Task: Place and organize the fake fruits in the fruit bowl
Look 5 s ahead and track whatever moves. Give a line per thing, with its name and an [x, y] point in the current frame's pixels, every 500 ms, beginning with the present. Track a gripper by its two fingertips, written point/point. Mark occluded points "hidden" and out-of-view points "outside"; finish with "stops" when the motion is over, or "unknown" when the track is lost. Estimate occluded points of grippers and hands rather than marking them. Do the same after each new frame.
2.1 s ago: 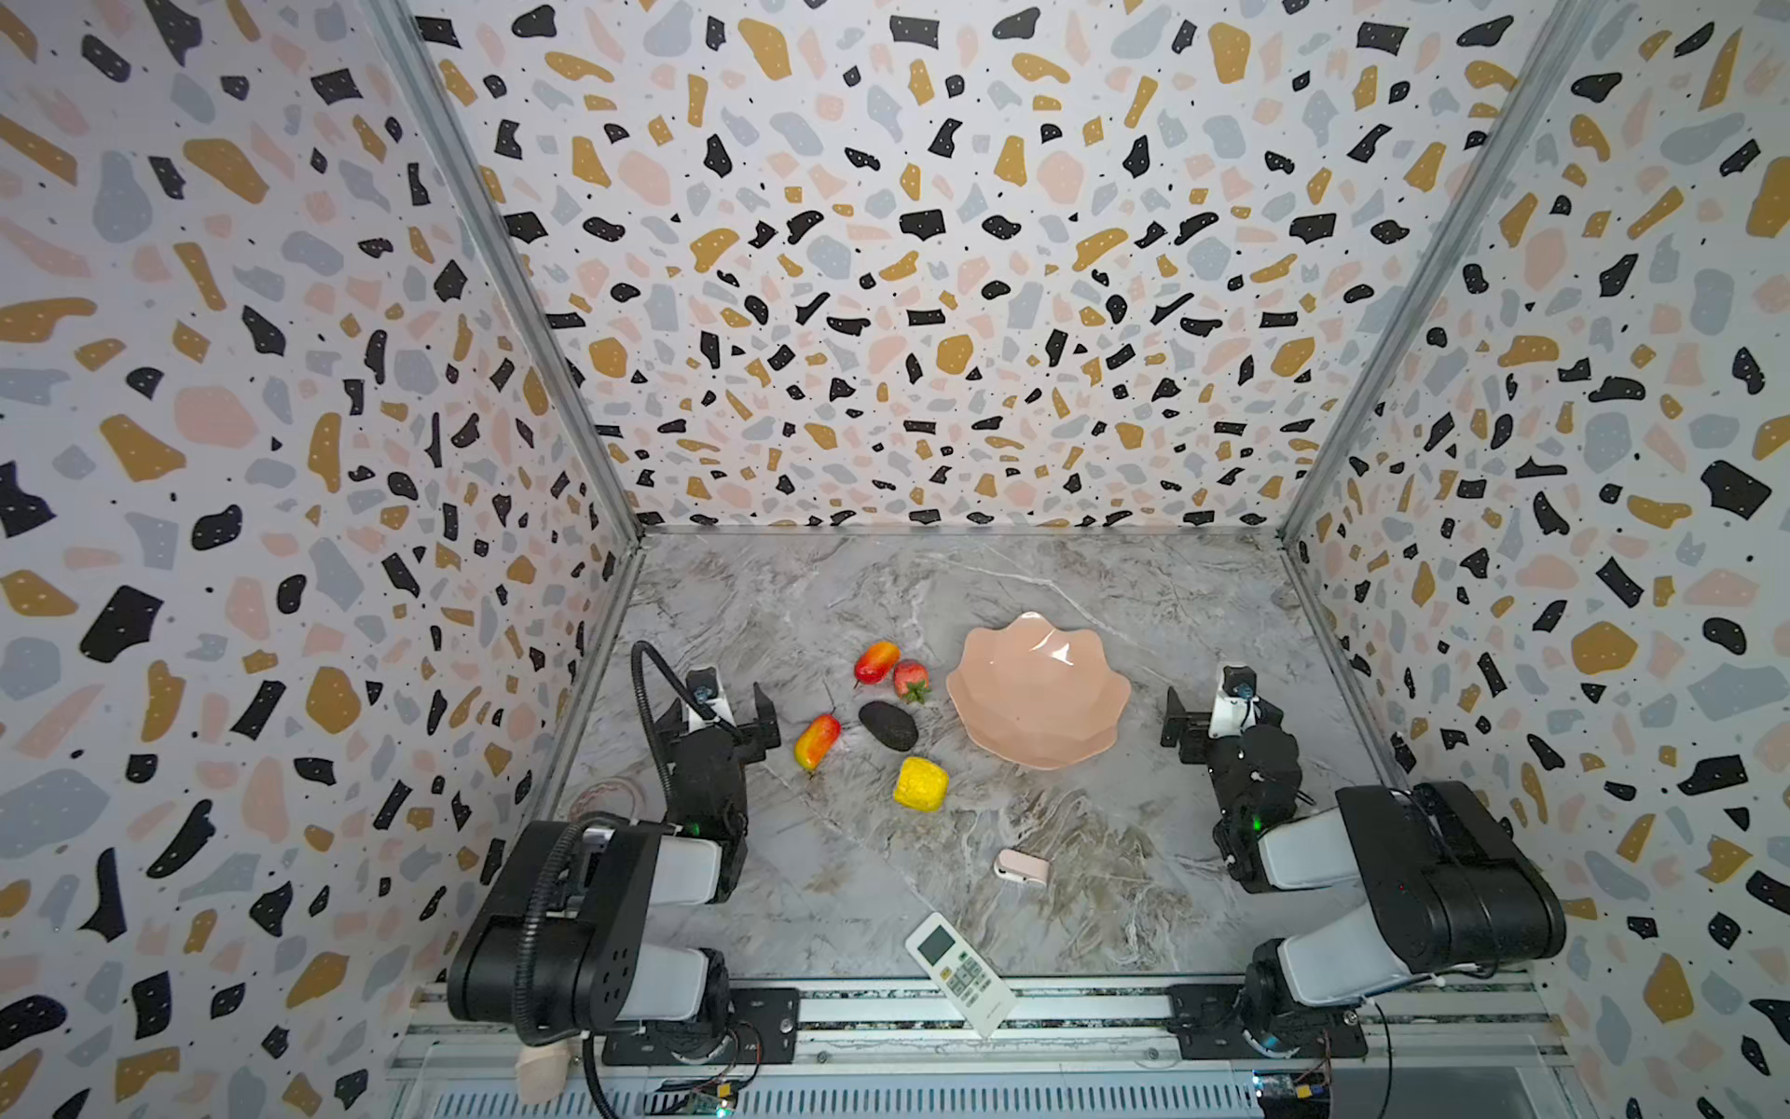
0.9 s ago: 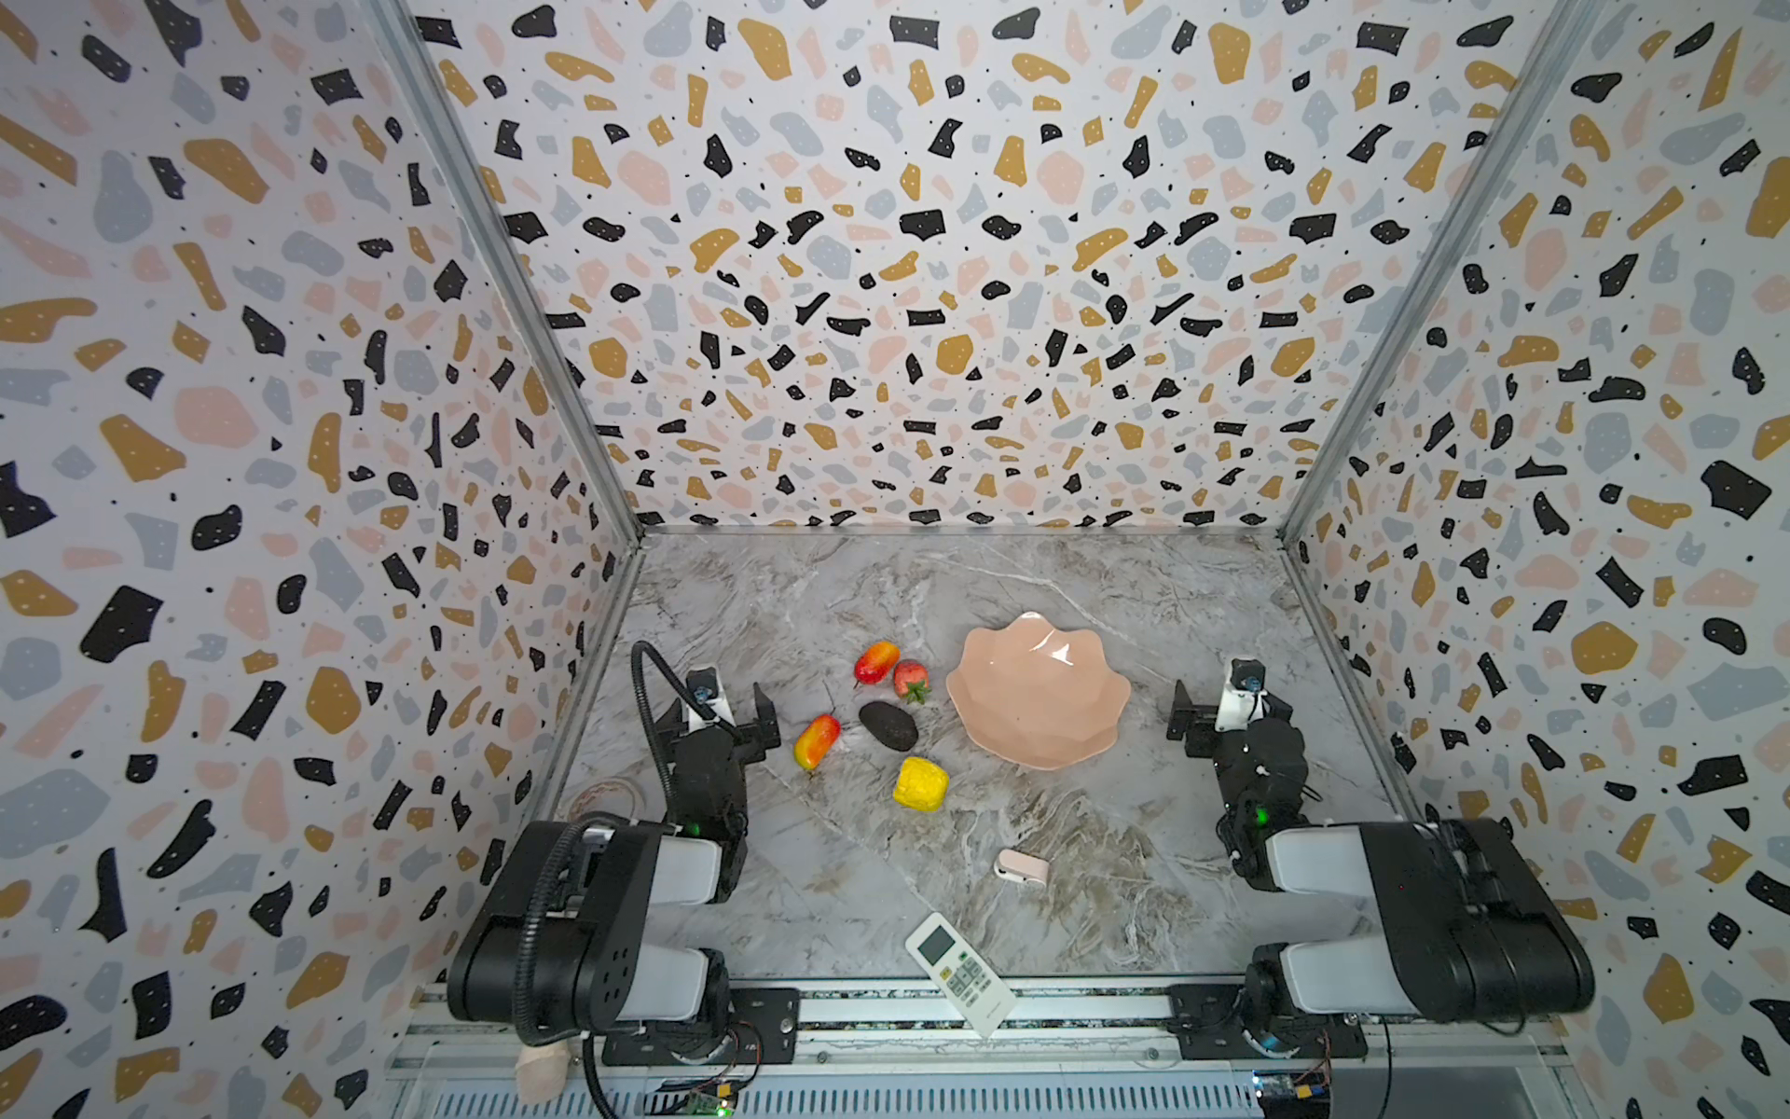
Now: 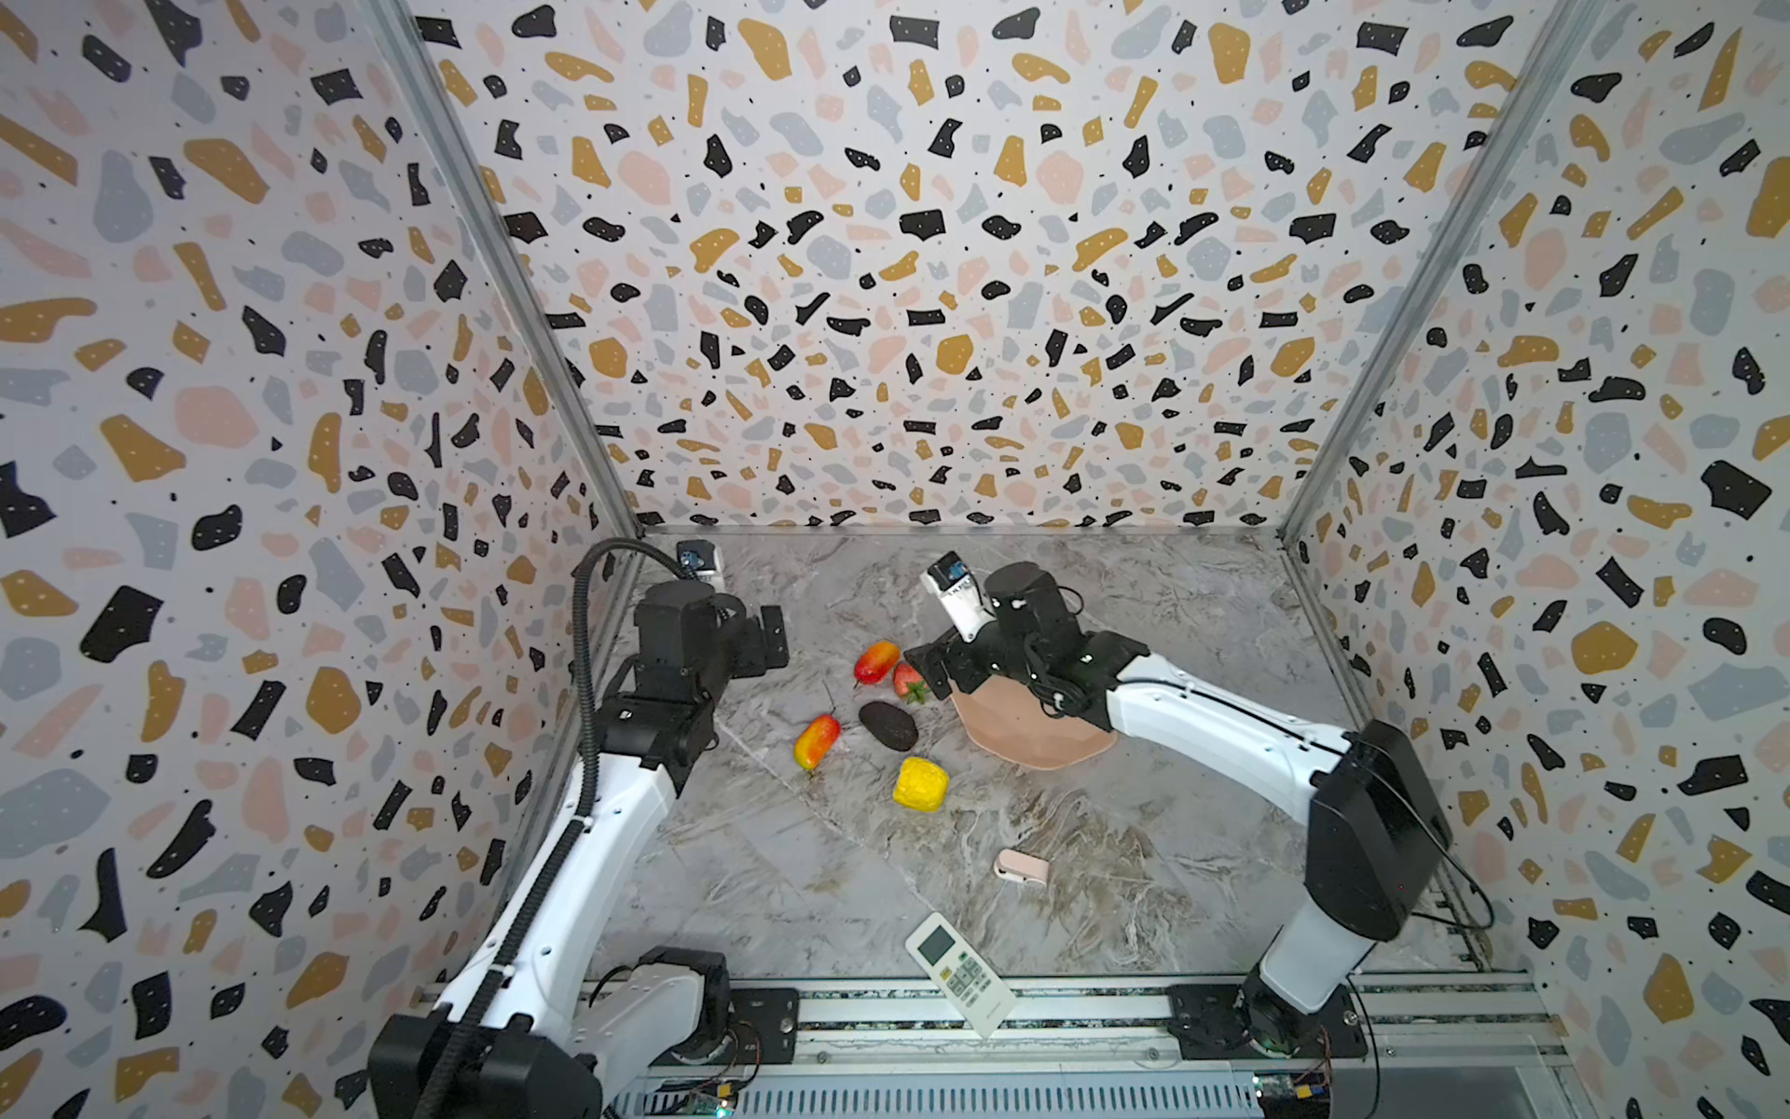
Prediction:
dark avocado: [887, 725] [887, 725] [887, 725] [892, 707] [957, 658] [1037, 706] [1035, 711] hidden hidden [1035, 711] hidden
yellow fruit: [920, 783] [920, 783] [920, 783] [920, 783] [920, 783] [920, 783] [920, 783] [920, 783] [920, 783] [920, 779] [936, 727]
right gripper: [909, 657]/[948, 691] [863, 708]/[903, 747] [856, 708]/[898, 750] [871, 696]/[906, 732] [941, 650]/[971, 684] [1022, 697]/[1050, 734] [997, 700]/[1028, 741] [920, 728]/[960, 764] [899, 779]/[939, 813] [904, 781]/[938, 814] [926, 729]/[961, 760]

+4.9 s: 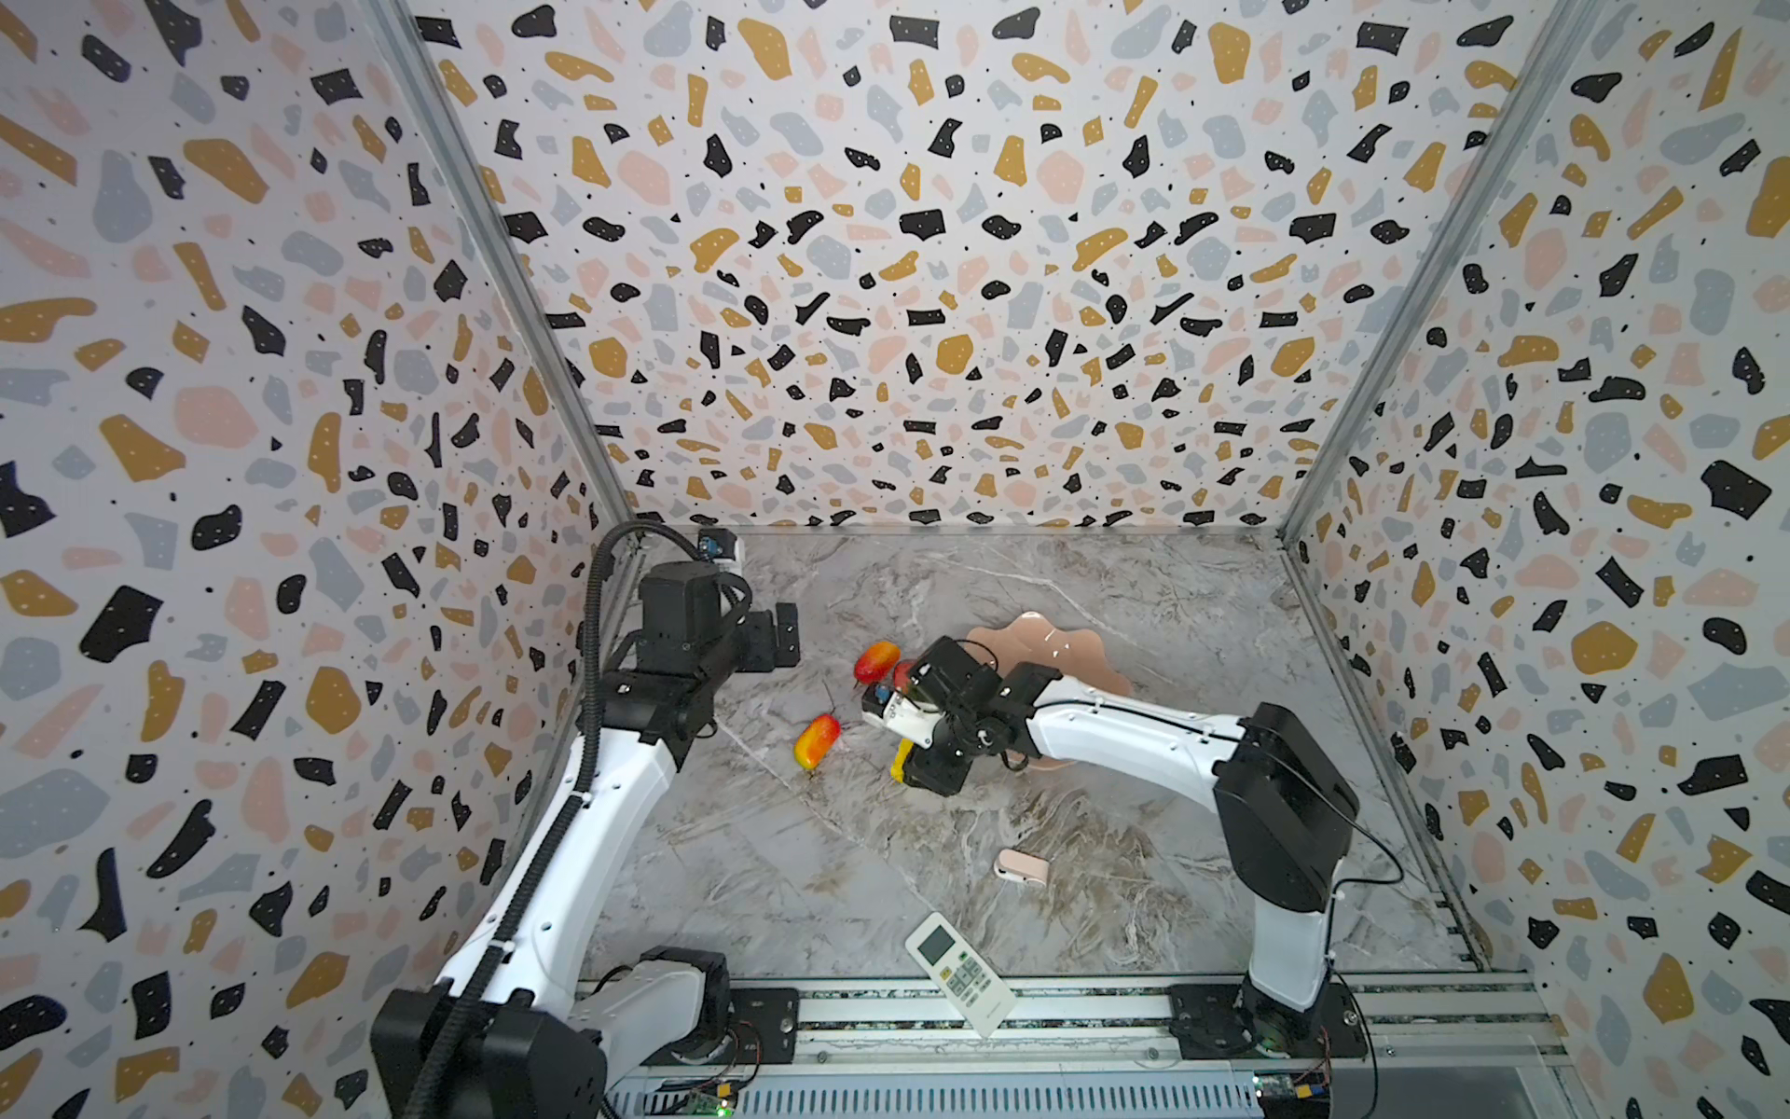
yellow fruit: [917, 761] [995, 637] [1002, 692] [996, 708] hidden [1001, 708] stops
red strawberry: [912, 680] [912, 680] [912, 680] [912, 680] [912, 680] [912, 680] hidden [912, 680] hidden hidden [917, 621]
right gripper: [906, 761]/[943, 792] [986, 647]/[1020, 679] [990, 699]/[1025, 732] [977, 707]/[1007, 740] [958, 697]/[990, 735] [909, 667]/[942, 701] [860, 674]/[890, 710] [873, 669]/[898, 705] [880, 667]/[900, 695] [876, 664]/[898, 692] [902, 630]/[925, 660]

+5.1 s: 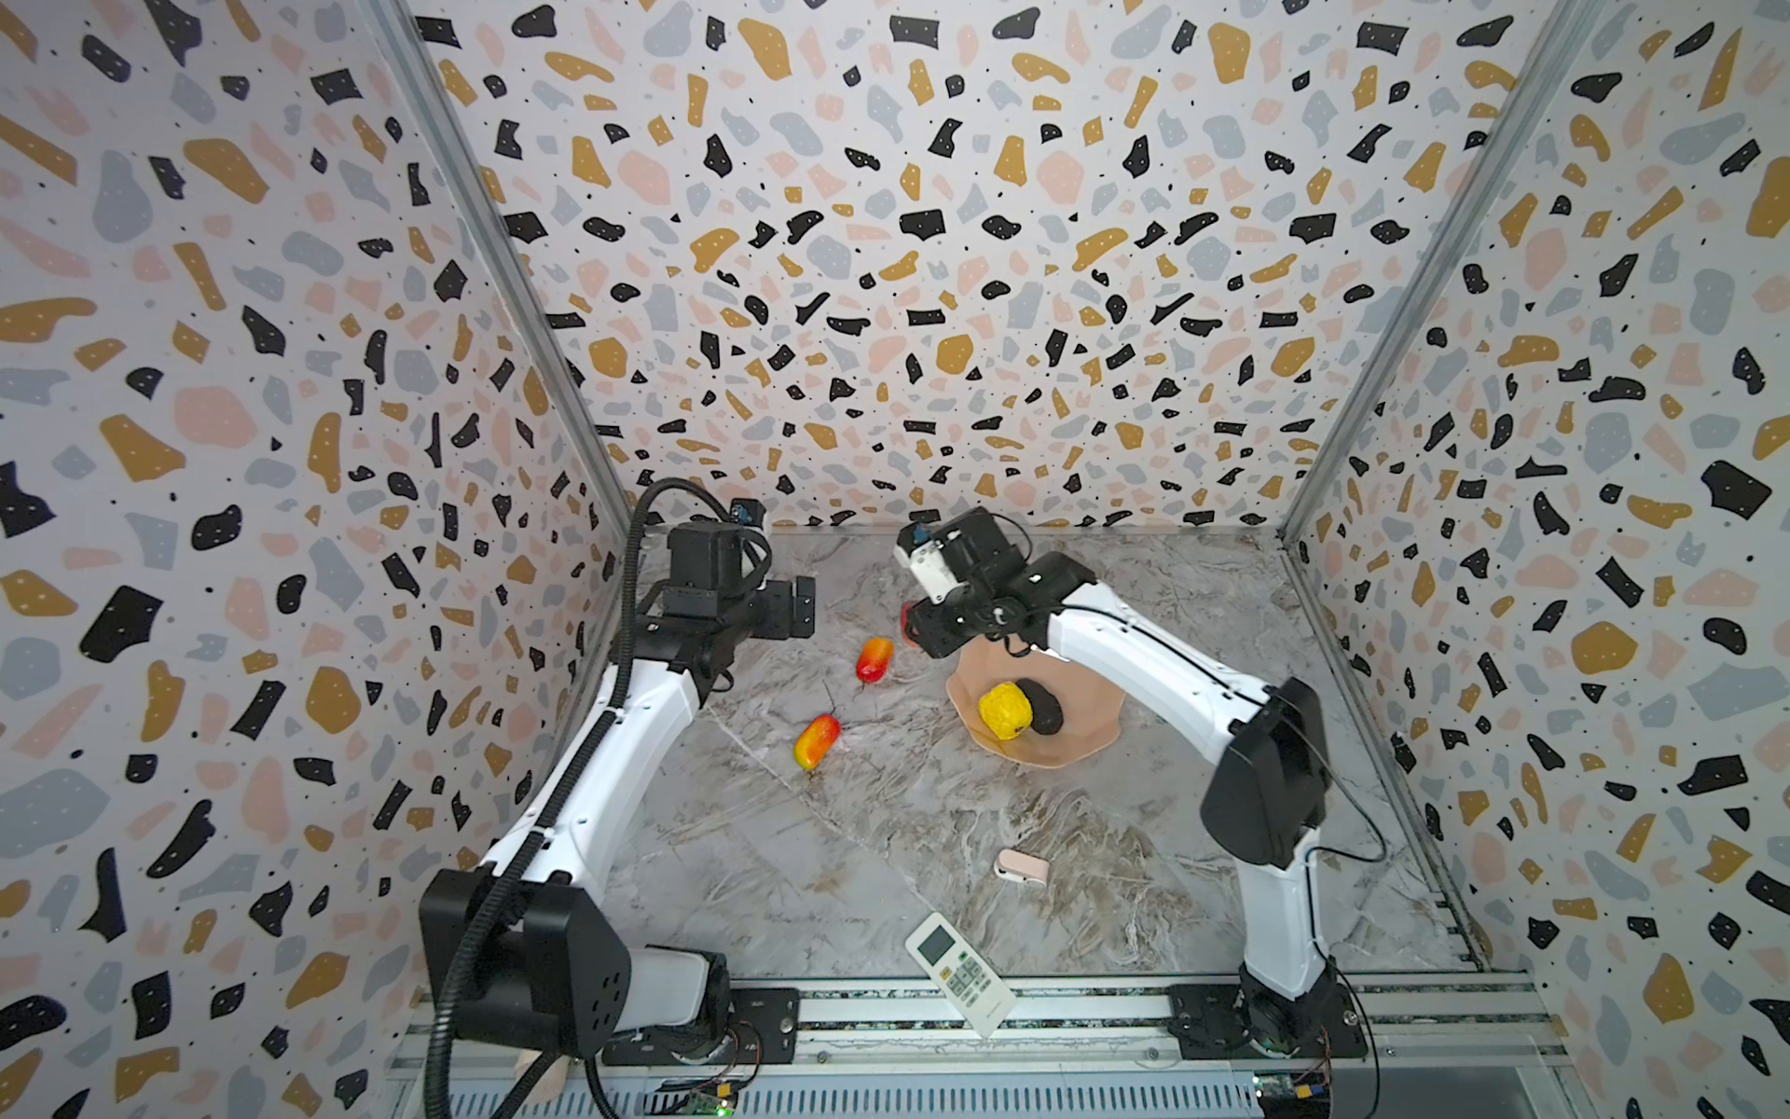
red strawberry: [917, 621] hidden hidden hidden hidden [1077, 702] [1077, 702] hidden hidden [1077, 702] [1077, 702]
red-orange mango: [875, 657] [875, 657] [875, 657] [875, 657] [875, 657] [875, 657] [875, 657] hidden hidden [959, 604] [1052, 643]
right gripper: [909, 621]/[931, 652] [1066, 663]/[1082, 694] [1073, 694]/[1090, 727] [1054, 694]/[1076, 734] [996, 673]/[1023, 715] [915, 643]/[943, 680] [857, 634]/[875, 671] [851, 644]/[862, 683] [872, 641]/[884, 677] [951, 615]/[982, 649] [1043, 652]/[1066, 683]

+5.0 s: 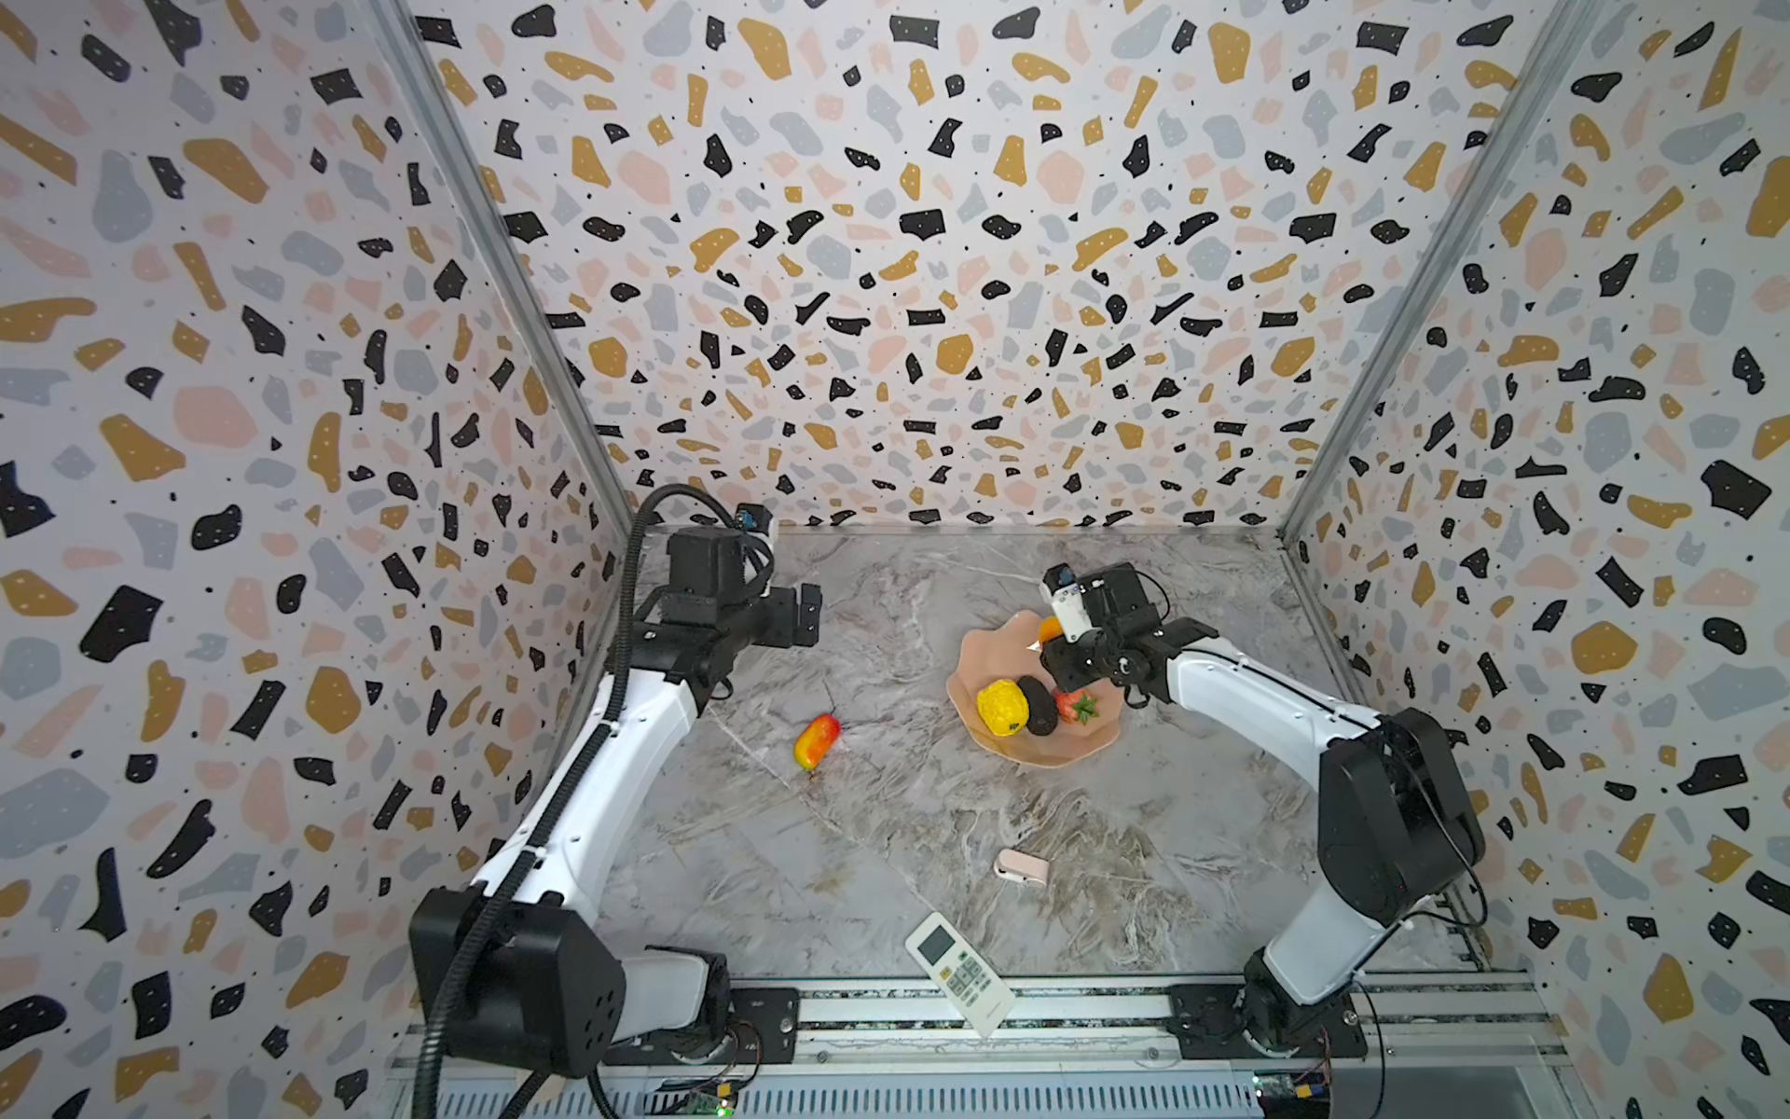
red-yellow mango: [817, 741] [817, 741] [817, 741] [817, 741] [817, 741] hidden [810, 734] [809, 726] [859, 649] [943, 573] hidden
right gripper: [1043, 652]/[1066, 683] [1038, 661]/[1062, 694] [1024, 660]/[1050, 694] [956, 654]/[987, 690] [831, 719]/[872, 753] [780, 761]/[819, 797] [790, 746]/[827, 782] [799, 732]/[833, 766] [853, 660]/[887, 686] [962, 611]/[990, 637] [996, 639]/[1021, 667]

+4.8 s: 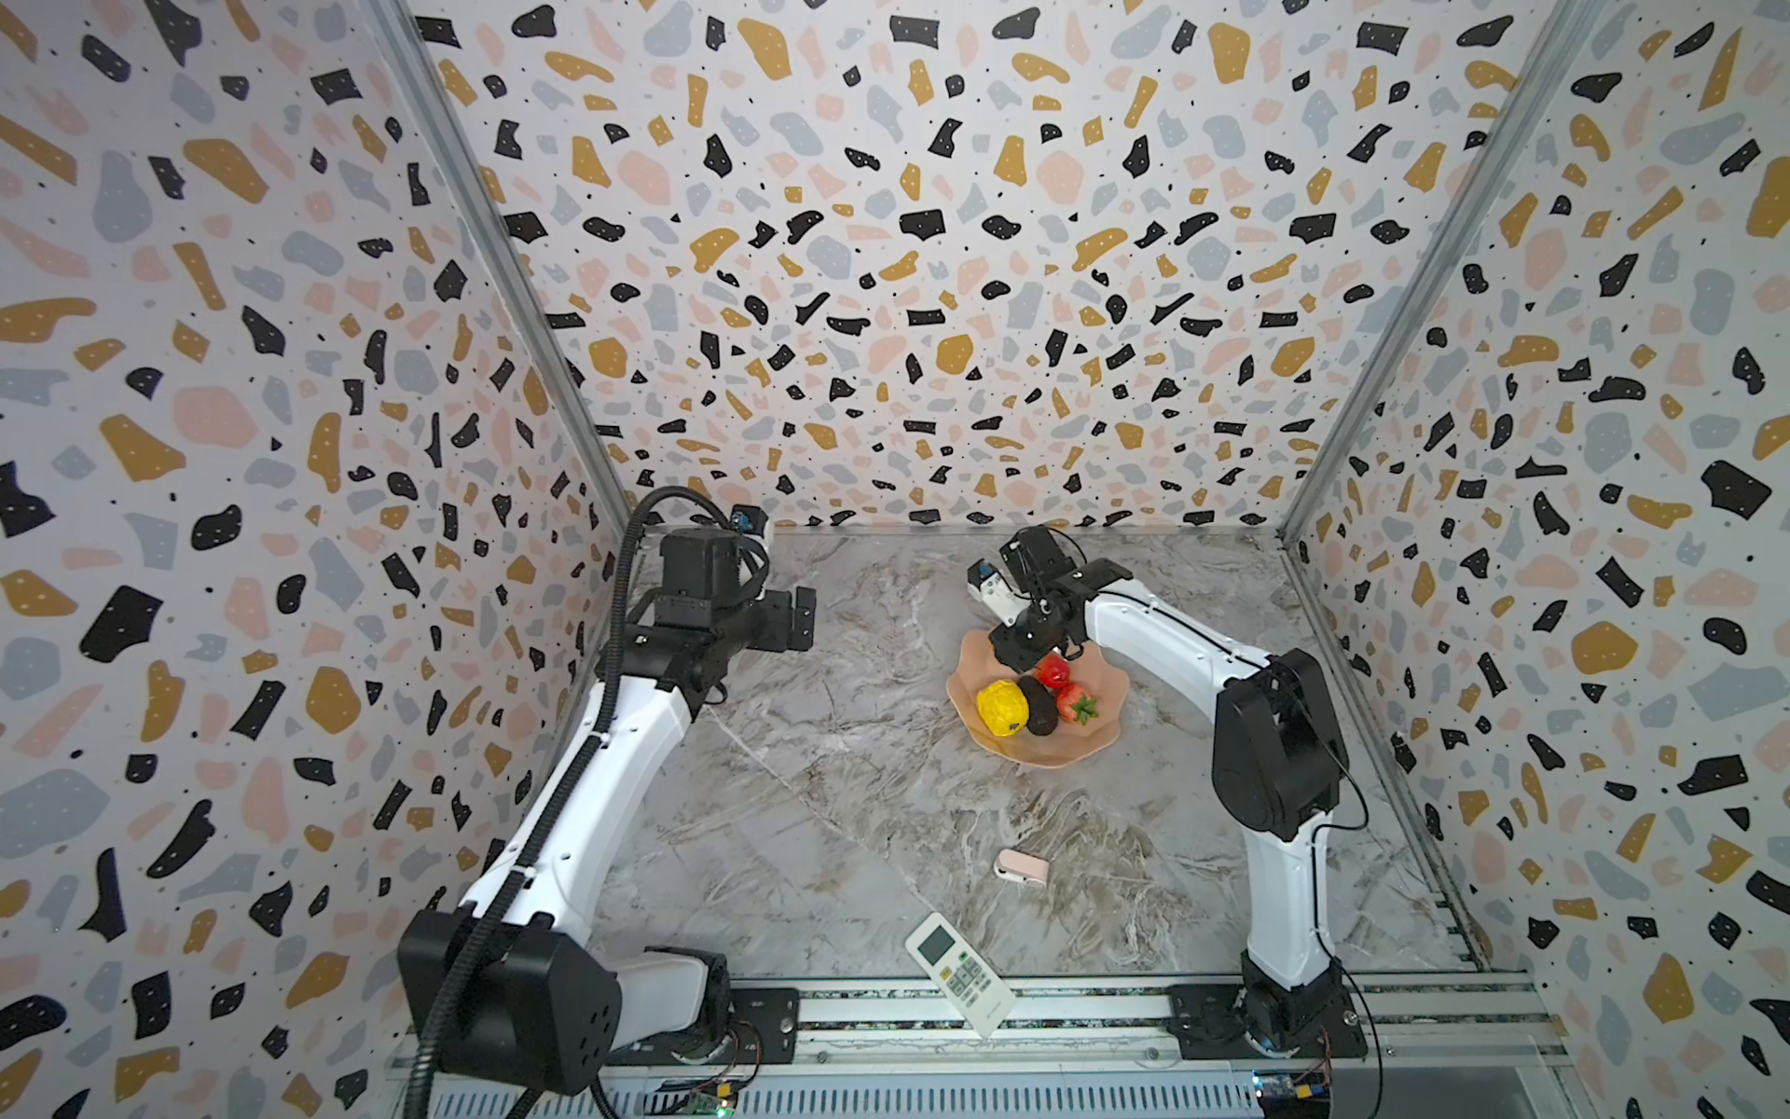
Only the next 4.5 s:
left gripper: [736, 590]/[805, 590] [738, 590]/[808, 590] [738, 588]/[808, 587] [738, 587]/[808, 585] [740, 587]/[810, 585] [738, 582]/[808, 579] [665, 677]/[746, 650] [655, 706]/[739, 677] [666, 703]/[750, 684] [671, 699]/[755, 685]
right gripper: [993, 638]/[1018, 666] [1000, 640]/[1025, 668] [999, 646]/[1026, 674] [995, 646]/[1026, 679] [994, 634]/[1026, 670] [1041, 624]/[1071, 666] [1162, 688]/[1239, 708] [1196, 681]/[1280, 697] [1184, 675]/[1269, 689] [1172, 683]/[1259, 694]

